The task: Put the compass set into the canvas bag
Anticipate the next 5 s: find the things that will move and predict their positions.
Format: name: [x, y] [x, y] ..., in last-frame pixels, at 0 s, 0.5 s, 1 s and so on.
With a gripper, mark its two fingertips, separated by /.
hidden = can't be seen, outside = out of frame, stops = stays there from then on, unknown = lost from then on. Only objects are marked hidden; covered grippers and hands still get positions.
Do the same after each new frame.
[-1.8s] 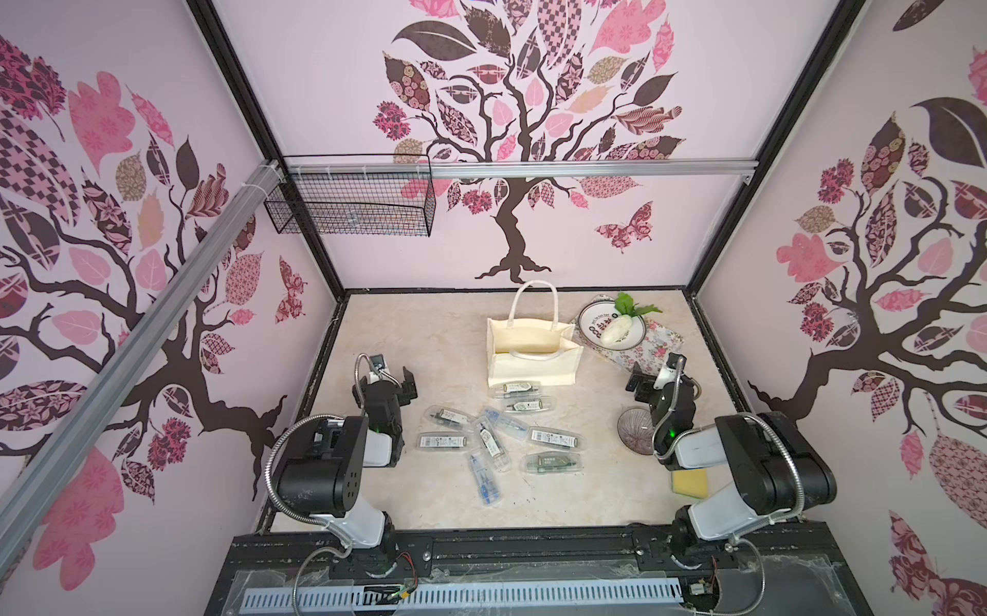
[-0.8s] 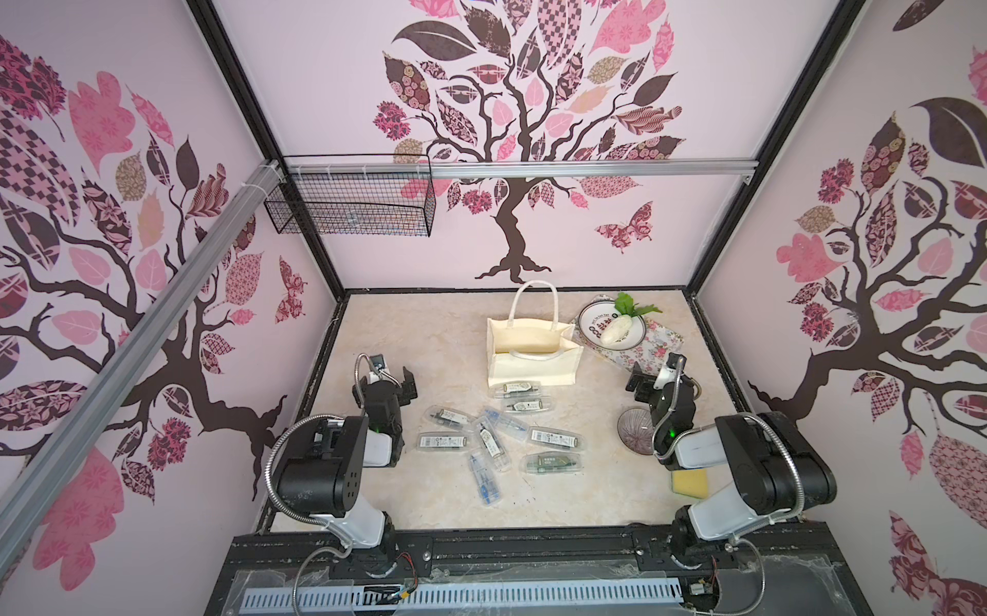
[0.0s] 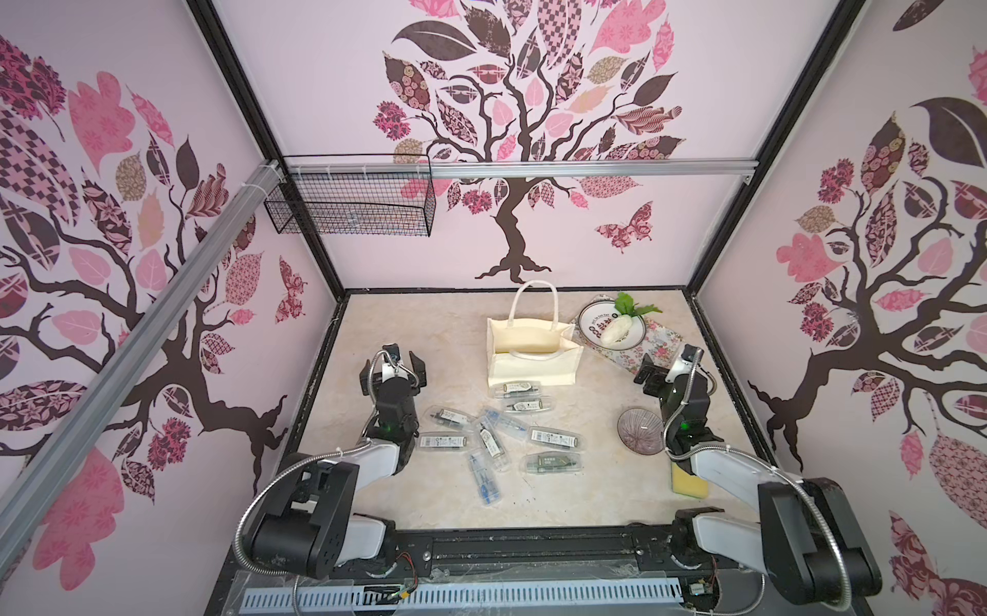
left gripper: [369, 360]/[413, 353] [396, 353]/[447, 346] [407, 378]/[460, 366] [394, 390]/[449, 372] [386, 395]/[442, 375] stops
right gripper: [645, 356]/[689, 368] [629, 354]/[676, 363] [566, 399]/[606, 393] [520, 439]/[553, 421] [500, 453]/[530, 433] [489, 456]/[515, 439] [487, 453]/[510, 437] [490, 451]/[510, 438] stops

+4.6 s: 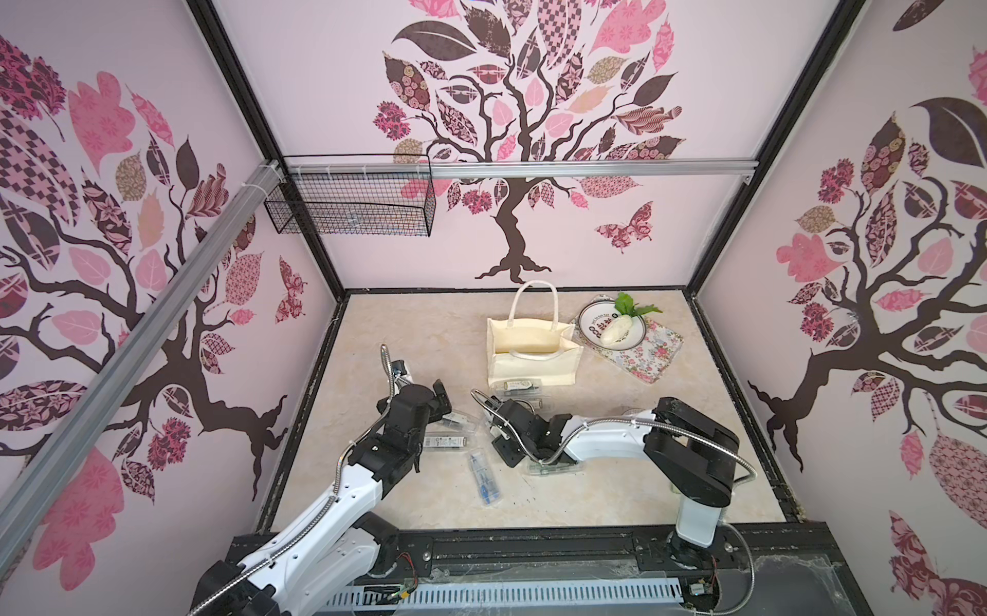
clear compass case with white label: [493, 436] [493, 433] [489, 407] [506, 334] [521, 311] [524, 337] hidden hidden hidden hidden hidden
left gripper: [384, 400]/[440, 380] [384, 400]/[440, 380] [382, 400]/[438, 379] [381, 401]/[436, 380] [382, 403]/[438, 382] [385, 405]/[441, 386] [390, 407]/[446, 391] [403, 409]/[456, 401] [430, 444]/[479, 442] [445, 471]/[492, 467] [458, 473]/[497, 470]
right gripper: [495, 448]/[509, 439] [494, 446]/[509, 437] [489, 423]/[505, 414] [504, 352]/[521, 343] [517, 324]/[534, 317] [518, 342]/[534, 334] [518, 339]/[542, 327] [545, 315]/[579, 311] [573, 344]/[612, 344] [583, 356]/[623, 356] [584, 357]/[624, 357]

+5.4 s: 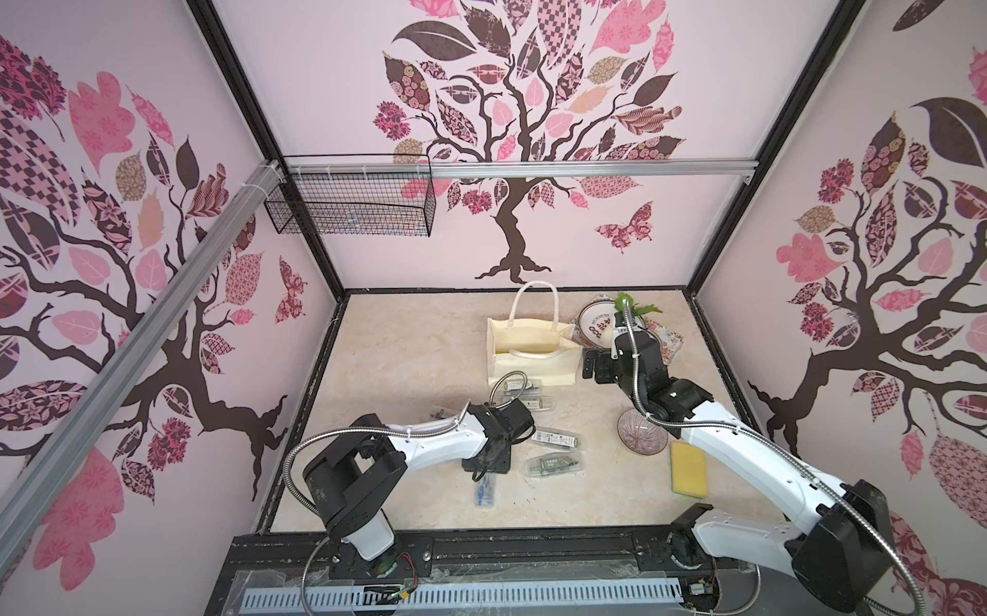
blue compass case: [486, 479] [487, 464] [470, 434] [452, 403] hidden hidden hidden hidden hidden hidden hidden
left gripper: [469, 470]/[501, 470] [477, 456]/[501, 457] [460, 428]/[483, 430] [443, 400]/[466, 403] [468, 376]/[489, 380] [494, 352]/[512, 357] [510, 341]/[527, 347] [513, 350]/[530, 356] [514, 356]/[533, 362] [509, 345]/[534, 354] [504, 331]/[534, 343]

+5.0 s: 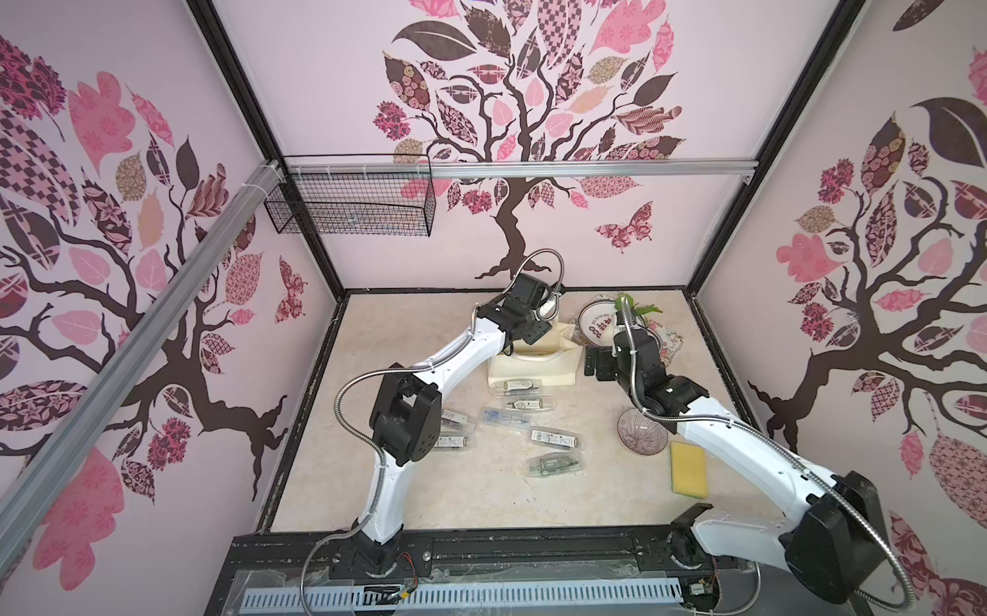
left gripper: [504, 331]/[534, 343] [484, 314]/[520, 325] [444, 359]/[487, 362] [395, 374]/[447, 363] [370, 387]/[422, 369] stops
right gripper: [585, 356]/[625, 357] [578, 359]/[618, 359] [557, 373]/[595, 367] [513, 398]/[547, 382] [473, 430]/[498, 404] [456, 450]/[470, 420] [444, 453]/[457, 426] [447, 451]/[457, 429] [456, 448]/[463, 430] stops

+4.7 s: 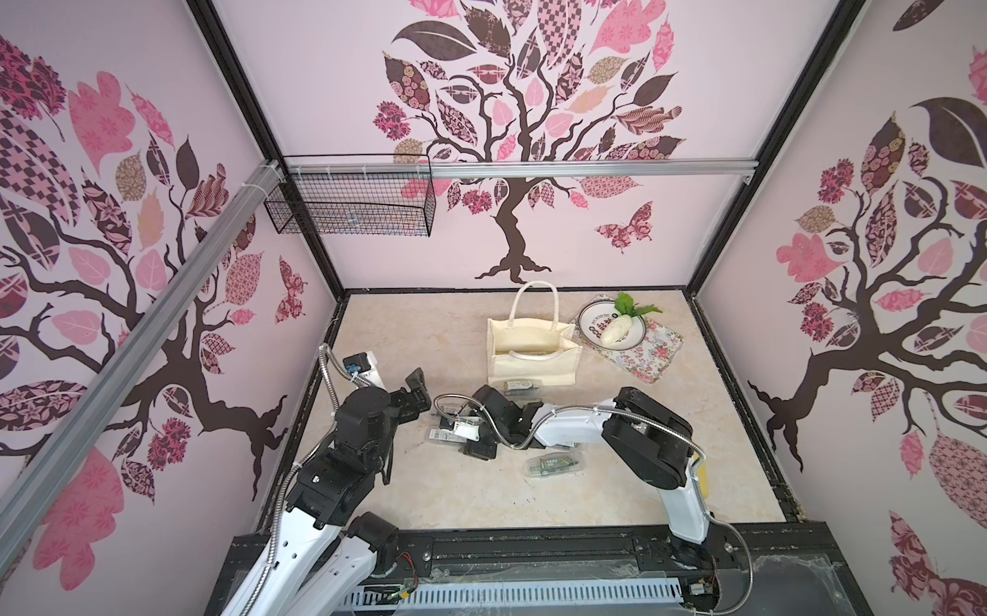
clear compass case with white label: [450, 437] [449, 439] [453, 431] [463, 378] [499, 326] [530, 305] [527, 334] [526, 342] [523, 348] [532, 350] [532, 350]
left gripper: [364, 390]/[419, 368] [364, 390]/[419, 368] [360, 390]/[415, 368] [358, 390]/[414, 368] [360, 391]/[414, 368] [363, 391]/[417, 370] [366, 392]/[420, 372] [367, 393]/[421, 373] [369, 394]/[423, 374] [390, 393]/[441, 383] [413, 383]/[460, 381]
right gripper: [460, 448]/[466, 431] [458, 448]/[464, 431] [466, 444]/[472, 426] [474, 393]/[483, 376] [507, 343]/[517, 327] [536, 321]/[547, 307] [534, 346]/[544, 332] [532, 354]/[541, 337] [526, 354]/[540, 330] [531, 328]/[554, 310] [562, 338]/[595, 331]

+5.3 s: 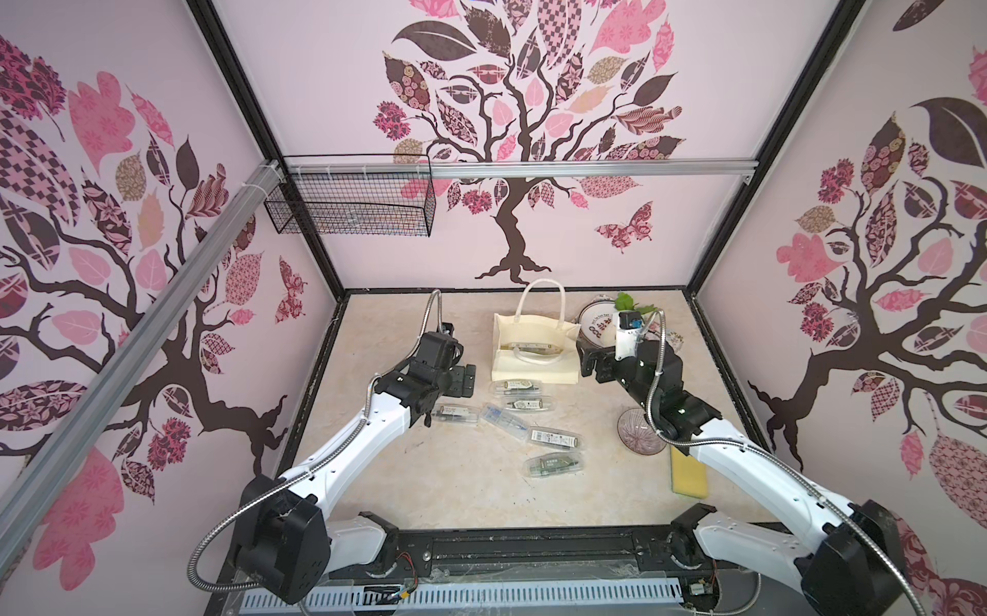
clear case with dark compass: [453, 414] [453, 414] [453, 414] [453, 414] [453, 412] [455, 408] [456, 404] [456, 402] [457, 396] [459, 374] [461, 353]
left gripper: [426, 377]/[470, 380] [437, 386]/[454, 406] [441, 397]/[443, 424] [442, 404]/[444, 425] [444, 403]/[445, 422] [445, 400]/[447, 418] [446, 397]/[447, 415] [446, 396]/[447, 413] [446, 390]/[448, 407] [448, 368]/[451, 385] [450, 348]/[453, 365]
right gripper: [578, 343]/[617, 342] [586, 360]/[626, 364] [589, 365]/[629, 370] stops

